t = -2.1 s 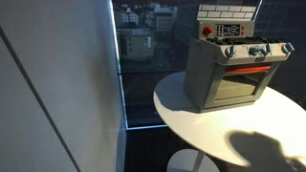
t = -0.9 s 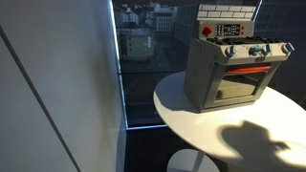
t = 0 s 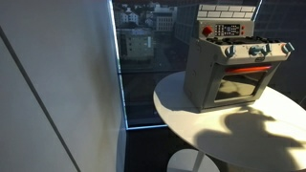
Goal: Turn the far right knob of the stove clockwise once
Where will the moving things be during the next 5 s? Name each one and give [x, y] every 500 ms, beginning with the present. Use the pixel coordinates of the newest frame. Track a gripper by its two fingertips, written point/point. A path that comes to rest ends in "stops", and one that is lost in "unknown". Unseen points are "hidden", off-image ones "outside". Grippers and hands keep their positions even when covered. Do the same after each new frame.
black robot gripper: outside outside outside outside outside [294, 39]/[303, 40] [293, 41]/[302, 41] [290, 43]/[299, 43] [287, 45]/[297, 45] [286, 46]/[295, 46] [285, 47]/[293, 46]

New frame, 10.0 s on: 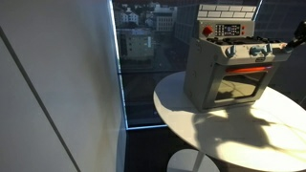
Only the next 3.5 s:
black robot gripper: [285, 50]/[291, 47] [292, 45]/[296, 43] [298, 41]/[301, 39] [303, 38]/[304, 35] outside outside outside outside

